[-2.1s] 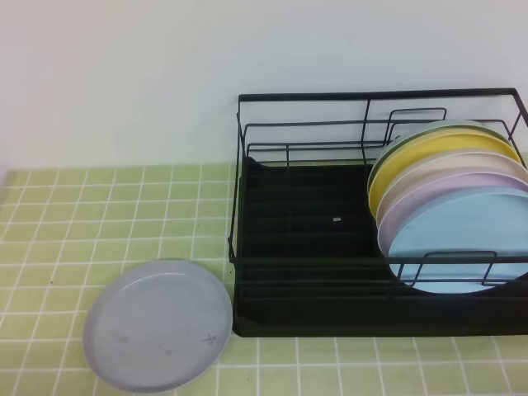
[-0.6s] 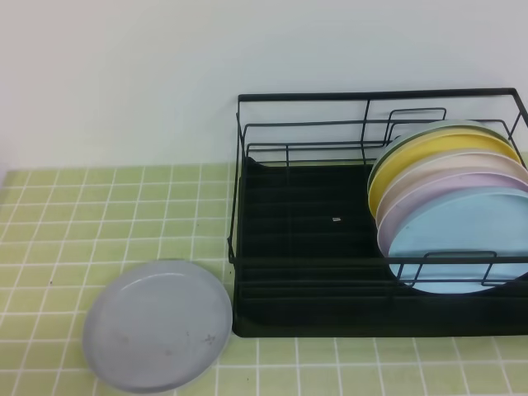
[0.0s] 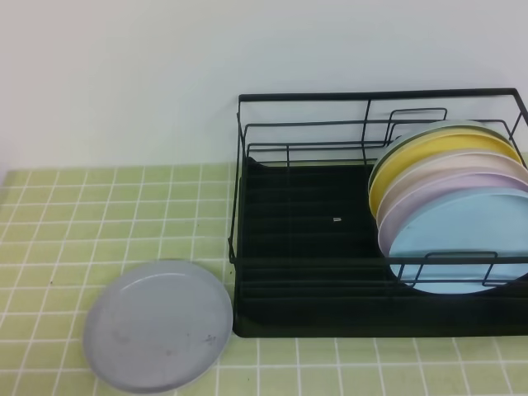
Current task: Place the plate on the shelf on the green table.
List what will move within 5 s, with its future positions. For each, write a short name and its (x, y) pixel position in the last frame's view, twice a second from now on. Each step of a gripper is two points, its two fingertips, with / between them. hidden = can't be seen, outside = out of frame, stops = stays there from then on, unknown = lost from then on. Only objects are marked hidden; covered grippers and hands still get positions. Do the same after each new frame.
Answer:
gray plate: (158, 326) (158, 326) (158, 326) (158, 326) (158, 326) (158, 326) (158, 326) (166, 323) (168, 258) (198, 167) (299, 191)
black dish rack: (388, 223) (388, 223) (388, 223) (388, 223) (388, 223) (388, 223) (388, 223) (392, 223) (397, 222) stops
left gripper: outside outside (35, 287)/(35, 297) (82, 288)/(68, 272) (74, 255)/(62, 235) (77, 291)/(67, 261) (104, 309)/(86, 276) (111, 315)/(106, 280) (106, 239)/(95, 231) (113, 148)/(104, 146) (196, 147)/(187, 151)
right gripper: outside outside outside outside (512, 321)/(515, 329) (507, 320)/(510, 329) (499, 326)/(502, 335) (498, 334)/(501, 344) (491, 319)/(494, 330) (463, 243)/(469, 256) (466, 200)/(469, 219)

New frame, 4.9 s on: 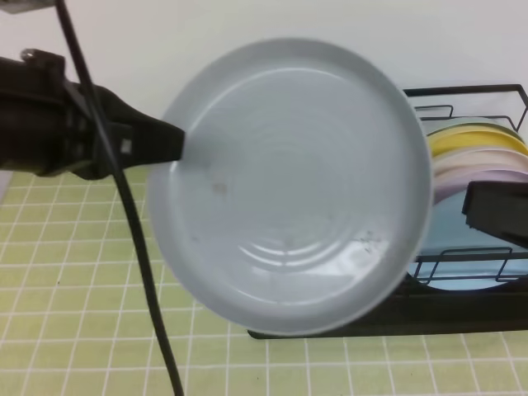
gray plate: (290, 186) (336, 209) (382, 233) (423, 222) (469, 175) (488, 178) (483, 203) (477, 217) (479, 224) (491, 205) (486, 215)
left gripper: (183, 144)/(175, 147) (247, 163)/(237, 165) (310, 182)/(299, 184) (294, 183)/(282, 186) (189, 167)/(175, 172) outside outside outside outside outside outside
right gripper: (466, 198)/(469, 218) (464, 208)/(469, 225) (461, 219)/(469, 232) (461, 222)/(469, 233) outside (518, 166)/(522, 139) (505, 179)/(514, 151) (489, 189)/(500, 160) (491, 193)/(502, 164) (510, 179)/(518, 152) (506, 192)/(512, 166)

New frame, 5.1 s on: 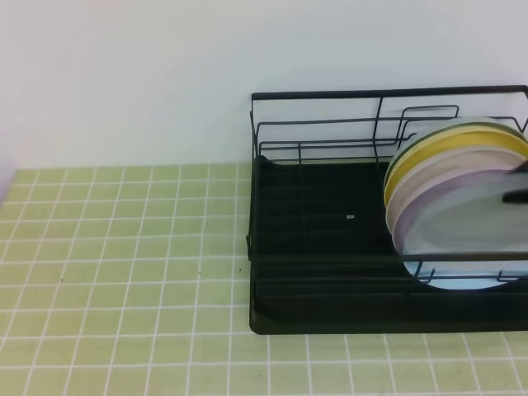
gray plate: (483, 221) (483, 233) (483, 231) (486, 232) (484, 236) (482, 241) stops
left gripper: outside outside outside outside outside outside outside outside (15, 272)/(17, 287) (57, 295)/(60, 307) (80, 309)/(83, 320)
right gripper: (502, 198)/(507, 172) (498, 210)/(498, 189) (498, 224)/(502, 180) (515, 201)/(523, 171) (515, 216)/(523, 195) (510, 241)/(517, 228) (507, 262)/(513, 254) outside outside outside outside

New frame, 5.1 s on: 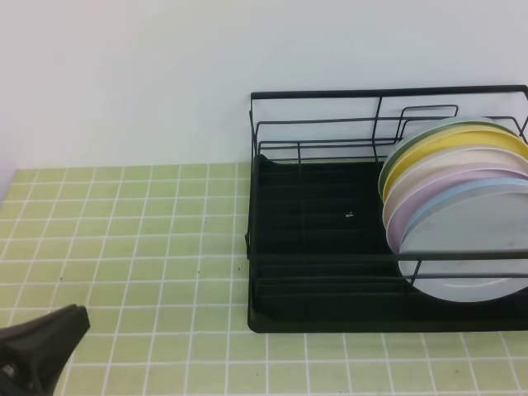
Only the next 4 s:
left gripper: (84, 312)/(87, 323) (42, 328)/(45, 340) outside outside outside outside outside outside outside

